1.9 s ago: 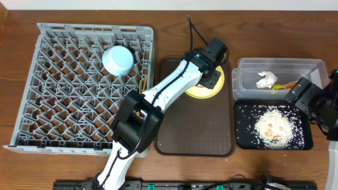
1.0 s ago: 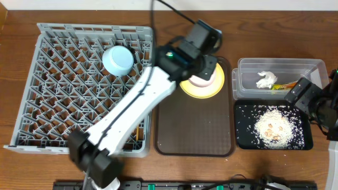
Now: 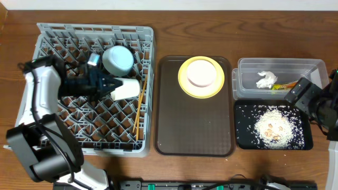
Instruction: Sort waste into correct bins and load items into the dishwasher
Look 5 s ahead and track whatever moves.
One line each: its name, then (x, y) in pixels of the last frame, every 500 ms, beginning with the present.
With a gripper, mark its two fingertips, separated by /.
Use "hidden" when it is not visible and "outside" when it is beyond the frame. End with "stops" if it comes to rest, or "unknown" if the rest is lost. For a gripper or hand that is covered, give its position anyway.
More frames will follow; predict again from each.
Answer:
white cup: (125, 89) (121, 93) (117, 94) (111, 95) (104, 98) stops
robot's left gripper: (122, 85)/(123, 84) (118, 89)/(118, 88) (109, 99)/(111, 94) (92, 114)/(101, 97) (73, 113)/(86, 94) (76, 100)/(89, 90) (98, 82)/(99, 82) (101, 91)/(102, 91) (100, 91)/(101, 91) (90, 84)/(105, 75) (142, 67)/(161, 64)

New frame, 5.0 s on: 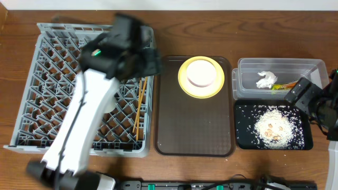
pale pink bowl: (201, 73) (201, 73) (201, 74) (199, 75) (193, 79) (186, 86) (179, 92) (179, 97) (179, 105) (180, 119) (181, 132)
yellow plate: (201, 77) (201, 77) (201, 77) (201, 77) (198, 80) (192, 86) (186, 91) (183, 97) (181, 100) stops
robot's left gripper: (142, 67)/(161, 64) (199, 72)/(214, 76) (207, 76)/(220, 82) (203, 79)/(213, 83) (199, 89)/(202, 90) (197, 91)/(198, 91) (189, 102)/(190, 102) (189, 113)/(189, 114) (191, 94)/(192, 95) (183, 81)/(184, 81) (150, 86)/(150, 85)

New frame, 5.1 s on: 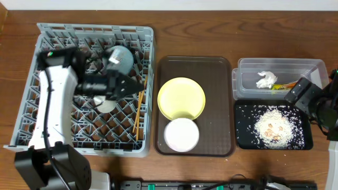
pale pink bowl: (182, 135) (187, 138) hidden hidden (189, 139) (189, 139) hidden hidden (166, 116) (149, 115) (137, 116)
robot's left gripper: (143, 90)/(143, 89) (150, 102)/(154, 103) (174, 111)/(188, 116) (201, 134)/(224, 146) (200, 138)/(211, 144) (190, 139)/(211, 149) (196, 145)/(199, 147) (200, 146)/(201, 147) (173, 108)/(174, 109) (143, 111)/(143, 111) (137, 108)/(137, 107)

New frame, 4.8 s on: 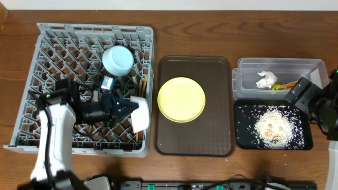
pale pink bowl: (139, 114) (133, 120) (130, 117) (128, 114) (126, 116) (122, 120) (112, 131) (109, 131) (110, 131) (110, 131) (105, 131)
robot's left gripper: (138, 107)/(138, 107) (127, 110)/(127, 109) (125, 107)/(125, 106) (126, 105)/(126, 104) (128, 107)/(128, 107) (113, 109)/(113, 109) (99, 122)/(100, 121) (85, 128)/(95, 110) (112, 124)/(113, 123) (104, 133)/(105, 132) (93, 128)/(93, 128)

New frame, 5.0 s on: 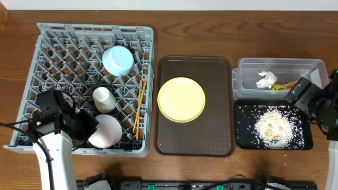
yellow plate: (181, 100) (181, 100) (182, 102) (183, 105) (194, 121) (194, 122) (194, 122) (193, 122) (194, 122) (194, 122) (200, 126)
robot's left gripper: (93, 128)/(93, 128) (118, 106)/(119, 105) (172, 113)/(173, 113) (186, 125)/(187, 125) (195, 139)/(201, 140) (204, 122)/(215, 124) (211, 122)/(221, 125) (212, 121)/(222, 125) (176, 108)/(191, 113) (167, 115)/(182, 121) (182, 121)/(183, 121)

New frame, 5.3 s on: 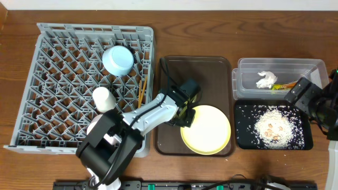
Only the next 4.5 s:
yellow plate: (205, 130) (175, 92) (140, 68) (134, 69) (138, 71) (138, 75) (136, 76) stops
robot's left gripper: (183, 121)/(183, 121) (150, 83)/(151, 84) (114, 65)/(115, 65) (120, 62)/(121, 62) (128, 62)/(129, 63) (128, 66)/(129, 66) (115, 61)/(134, 67) (98, 60)/(126, 58) (91, 81)/(118, 77) (92, 83)/(119, 78)

